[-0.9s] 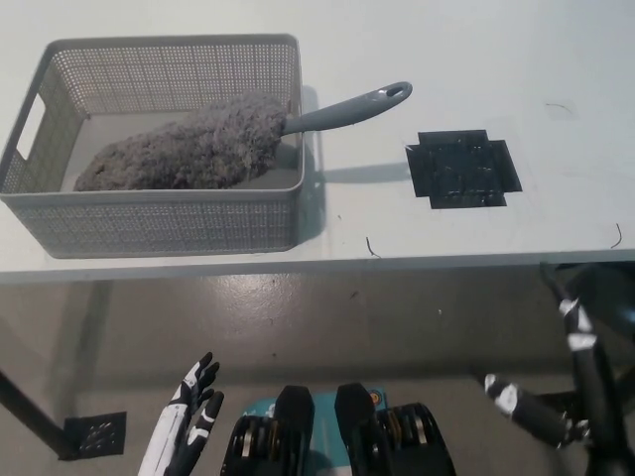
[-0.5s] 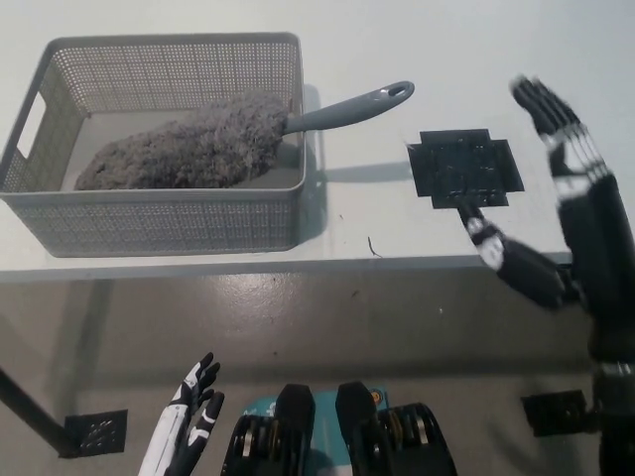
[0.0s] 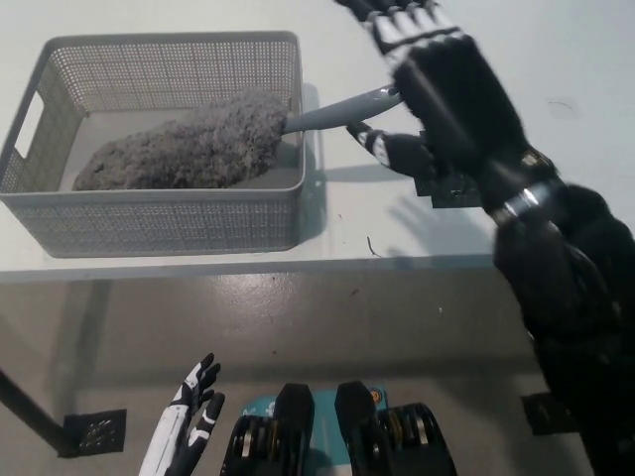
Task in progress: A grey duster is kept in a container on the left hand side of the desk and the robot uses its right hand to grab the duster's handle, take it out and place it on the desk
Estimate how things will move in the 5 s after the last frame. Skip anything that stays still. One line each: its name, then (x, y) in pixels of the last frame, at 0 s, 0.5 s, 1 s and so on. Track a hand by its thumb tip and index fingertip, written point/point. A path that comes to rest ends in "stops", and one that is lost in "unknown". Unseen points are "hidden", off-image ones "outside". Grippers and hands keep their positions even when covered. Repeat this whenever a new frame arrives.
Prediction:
grey fluffy duster: (224, 140) (224, 140) (218, 139) (212, 139) (212, 139) (212, 139) (212, 139) (196, 120) (241, 80) (253, 65) hidden
left robot hand: (220, 396)/(211, 355) (222, 395)/(212, 348) (234, 398)/(223, 347) (239, 400)/(228, 347) (243, 399)/(230, 344) (244, 400)/(232, 346) (245, 401)/(235, 347) (246, 401)/(238, 348) (247, 406)/(239, 355) (249, 409)/(243, 360) (253, 420)/(248, 374)
right robot hand: (350, 126)/(335, 0) (337, 127)/(295, 29) (354, 146)/(325, 60) (350, 151)/(325, 65) (269, 90)/(255, 8) (320, 103)/(298, 19) (336, 127)/(313, 51) (344, 161)/(326, 96) (356, 176)/(357, 137) (343, 166)/(343, 142) (388, 75)/(386, 61)

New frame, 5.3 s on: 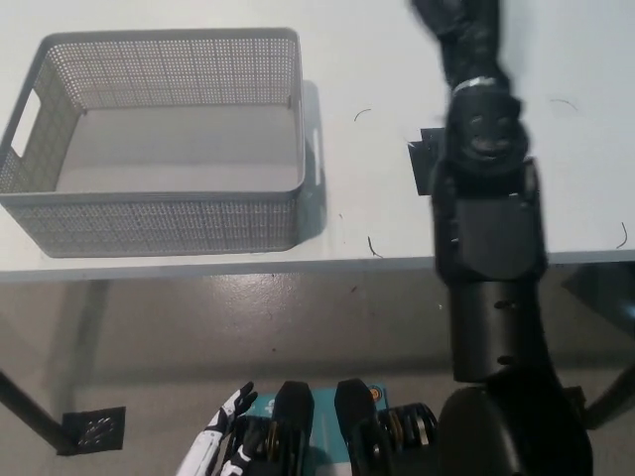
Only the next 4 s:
grey fluffy duster: hidden (568, 1) (558, 8) (531, 51) (495, 124) (484, 146) stops
left robot hand: (256, 427)/(251, 384) (244, 427)/(234, 383) (231, 425)/(222, 378) (223, 423)/(215, 373) (217, 419)/(205, 368) (218, 413)/(202, 361) (220, 409)/(202, 358) (219, 409)/(203, 361) (216, 411)/(203, 364)
right robot hand: (425, 8)/(422, 0) (530, 36)/(524, 24) (572, 84)/(572, 55) (591, 129)/(591, 96) (595, 178)/(586, 145) (572, 187)/(561, 130) (548, 174)/(543, 82) (478, 278)/(480, 155) (389, 459)/(387, 328)

